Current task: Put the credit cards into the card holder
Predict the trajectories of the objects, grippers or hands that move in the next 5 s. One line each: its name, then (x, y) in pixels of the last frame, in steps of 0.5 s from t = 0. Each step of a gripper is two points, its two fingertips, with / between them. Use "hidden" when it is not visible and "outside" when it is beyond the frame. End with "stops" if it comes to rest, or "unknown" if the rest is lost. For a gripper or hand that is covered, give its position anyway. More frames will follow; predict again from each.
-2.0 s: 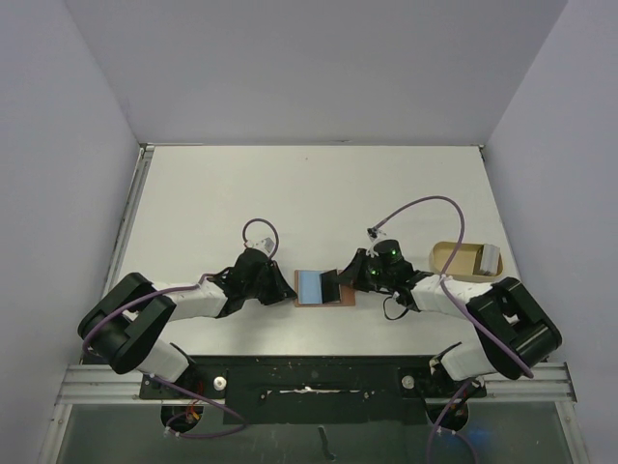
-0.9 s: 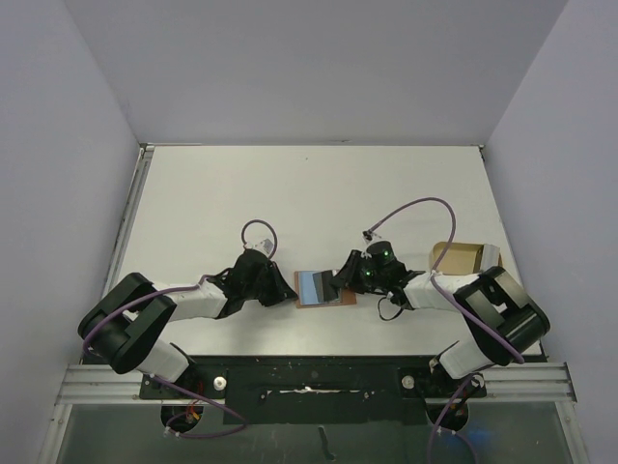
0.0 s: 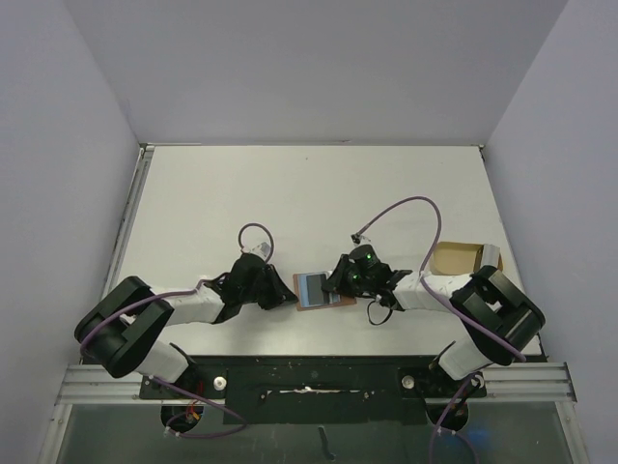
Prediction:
robot's left gripper: (298, 298)/(298, 298) (297, 299)/(297, 299) (297, 300)/(297, 300) (297, 300)/(297, 300) (297, 297)/(297, 297) (301, 292)/(305, 291) (305, 289)/(306, 289) (306, 289)/(307, 289) (306, 284)/(306, 284) (299, 285)/(302, 284) (293, 280)/(299, 278)

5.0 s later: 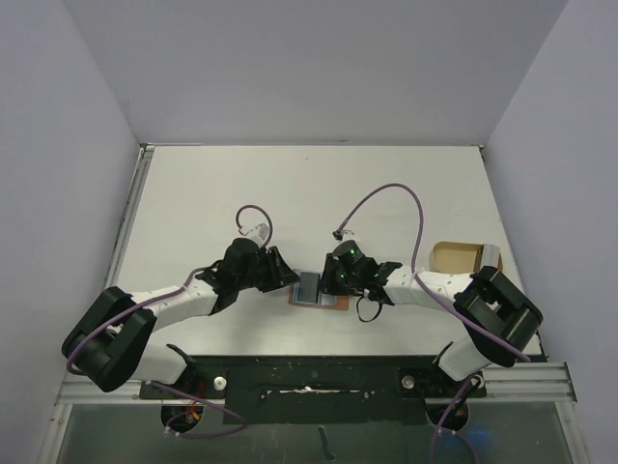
brown card holder: (320, 290) (320, 290) (320, 290) (320, 290) (319, 289) (313, 286) stops
black credit card: (308, 288) (308, 287) (308, 287) (308, 287) (309, 285) (305, 282) (302, 278) (316, 282) (322, 283) stops
robot's left gripper: (293, 280)/(299, 278) (296, 282)/(303, 280) (297, 283)/(303, 281) (300, 282)/(307, 281) (305, 282)/(306, 281) (295, 278)/(295, 278) (299, 276)/(303, 275) (315, 278)/(318, 276) (315, 285)/(320, 283) (285, 271)/(294, 268) (264, 275)/(278, 270)
robot's right gripper: (318, 288)/(320, 288) (319, 290)/(320, 290) (319, 290)/(320, 290) (319, 290)/(319, 290) (319, 290)/(320, 290) (324, 284)/(327, 284) (328, 287)/(329, 287) (339, 277)/(344, 277) (386, 238)/(396, 241) (448, 228)/(462, 232) (479, 244)/(494, 248)

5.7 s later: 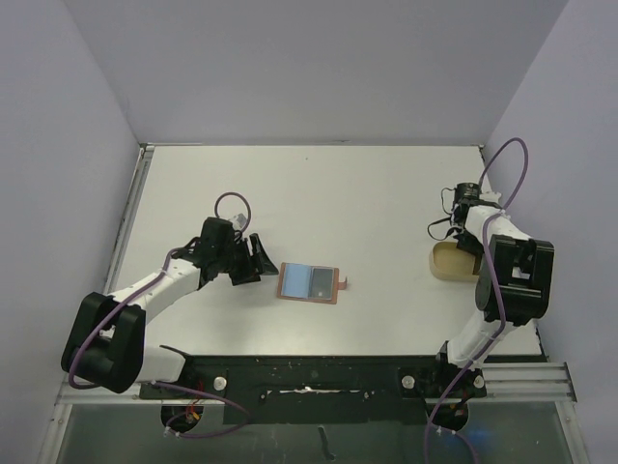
robot's right gripper: (478, 255)/(492, 258) (482, 256)/(491, 258) (483, 256)/(490, 258) (483, 255)/(490, 257) (483, 255)/(490, 257) (482, 253)/(489, 254) (480, 251)/(492, 254) (482, 254)/(491, 255) (485, 254)/(490, 255) (488, 252)/(489, 253) (480, 245)/(480, 245)

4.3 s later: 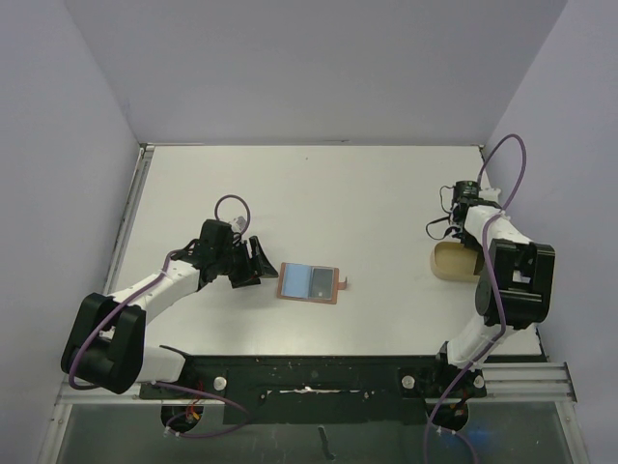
black credit card: (478, 259) (479, 258) (470, 251) (423, 251) (369, 252) (327, 258) (314, 276) (317, 279) stops
robot's left gripper: (262, 280)/(277, 275) (262, 280)/(277, 275) (262, 280)/(277, 275) (264, 279)/(278, 273) (265, 283)/(277, 277) (268, 289)/(276, 283) (270, 289)/(277, 284) (278, 292)/(281, 290) (282, 294)/(283, 293) stops
robot's right gripper: (487, 253)/(489, 254) (484, 249)/(484, 249) (472, 240)/(472, 240) (450, 234)/(450, 234) (378, 229)/(378, 229) (324, 245)/(324, 245) (315, 267)/(315, 267) (329, 277)/(329, 277) stops

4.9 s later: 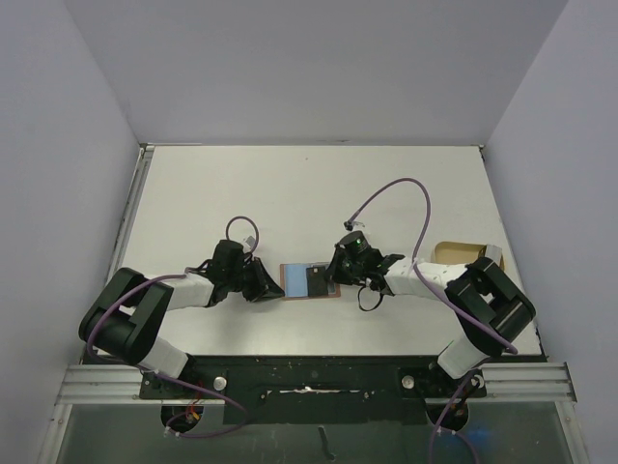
black credit card: (317, 281) (313, 279) (306, 279) (299, 280) stops
robot's left gripper: (284, 294)/(284, 293) (284, 294)/(284, 294) (284, 294)/(285, 294) (285, 293)/(285, 293) (286, 294)/(286, 294) (286, 294)/(286, 294) (284, 296)/(285, 296) (279, 289)/(287, 286) (271, 269)/(285, 267) (265, 272)/(279, 272) (264, 272)/(279, 272)
robot's right gripper: (326, 275)/(326, 275) (323, 271)/(323, 271) (315, 273)/(315, 273) (308, 273)/(309, 273) (306, 276)/(308, 277) (304, 271)/(310, 271) (363, 237)/(375, 239) (432, 226)/(449, 230) (463, 239)/(480, 243) (472, 258)/(488, 260) (480, 261)/(489, 262)

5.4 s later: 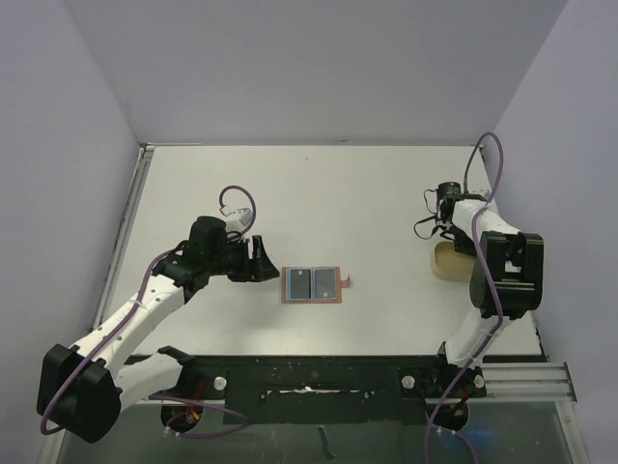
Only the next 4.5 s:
black credit card: hidden hidden hidden hidden hidden (455, 250) hidden hidden hidden (295, 235)
robot's left gripper: (263, 272)/(278, 273) (265, 275)/(279, 275) (261, 274)/(276, 274) (260, 274)/(275, 273) (260, 274)/(275, 274) (260, 274)/(275, 273) (261, 272)/(276, 270) (275, 262)/(285, 258) (287, 244)/(290, 240) (290, 240)/(290, 240)
robot's right gripper: (481, 257)/(491, 257) (483, 255)/(495, 255) (483, 257)/(496, 258) (485, 257)/(493, 258) (487, 256)/(491, 256) (466, 246)/(466, 246) (429, 224)/(429, 224) (365, 224)/(365, 224) (322, 232)/(322, 232) (305, 230)/(305, 230)

